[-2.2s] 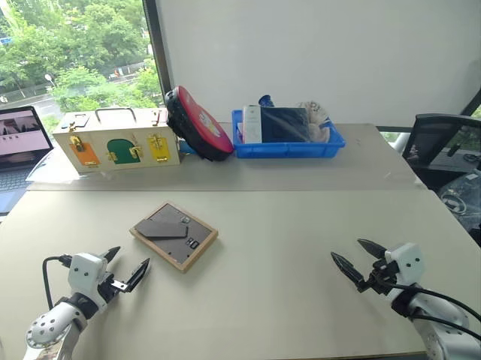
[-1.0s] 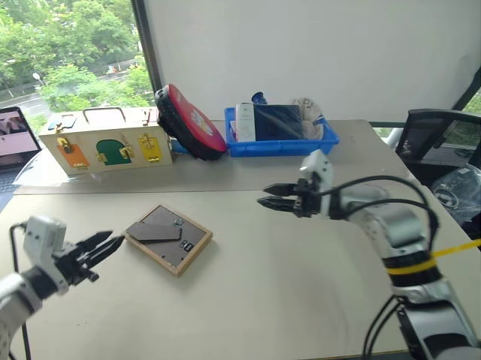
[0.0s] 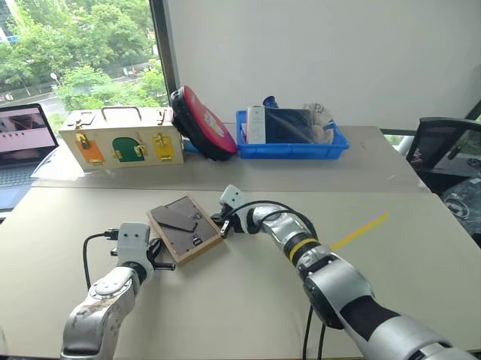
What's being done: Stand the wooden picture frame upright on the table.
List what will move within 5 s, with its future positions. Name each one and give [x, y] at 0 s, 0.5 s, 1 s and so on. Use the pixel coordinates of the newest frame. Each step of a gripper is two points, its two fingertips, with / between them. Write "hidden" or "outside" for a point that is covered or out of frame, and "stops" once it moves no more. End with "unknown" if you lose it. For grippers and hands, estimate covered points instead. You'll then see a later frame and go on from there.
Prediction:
wooden picture frame: [186, 229] [212, 247] [227, 264] [218, 265] [218, 265] [229, 260] [234, 257] [231, 252] [235, 240] [240, 237] [246, 235]
left gripper: [160, 239]/[163, 241] [185, 250]/[187, 252] [192, 259]/[193, 261] [157, 263]/[159, 265] [174, 275]/[180, 280] [205, 276]/[213, 281] [227, 278]/[234, 282] [231, 277]/[237, 278] [231, 267]/[237, 266] [238, 265]/[244, 263] [245, 263]/[251, 261]
right gripper: [211, 217]/[211, 220] [241, 241]/[241, 244] [270, 260]/[268, 263] [288, 246]/[286, 248] [265, 257]/[263, 259] [265, 261]/[264, 265] [263, 264]/[262, 269] [270, 248]/[268, 253] [275, 214]/[272, 226] [286, 212]/[280, 232] [298, 210]/[289, 238]

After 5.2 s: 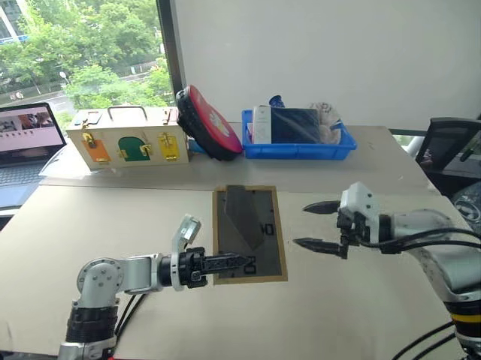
wooden picture frame: [248, 234] [251, 218] [253, 215] [254, 215] [255, 217] [270, 185] [259, 197] [256, 204] [251, 210] [243, 215] [241, 216]
left gripper: [247, 262]/[253, 259] [248, 247]/[255, 243] [250, 246]/[257, 240] [253, 244]/[260, 237] [241, 259]/[249, 258] [198, 241]/[200, 255] [179, 204]/[181, 226] [178, 200]/[182, 222] [181, 199]/[185, 221] [182, 200]/[186, 220] [168, 197]/[179, 213]
right gripper: [302, 209]/[292, 240] [290, 193]/[282, 226] [285, 184]/[274, 212] [271, 188]/[270, 215] [265, 202]/[267, 213] [283, 179]/[285, 191] [268, 207]/[264, 211] [265, 211]/[261, 214] [261, 216]/[257, 219] [256, 231]/[252, 240] [285, 233]/[278, 246]

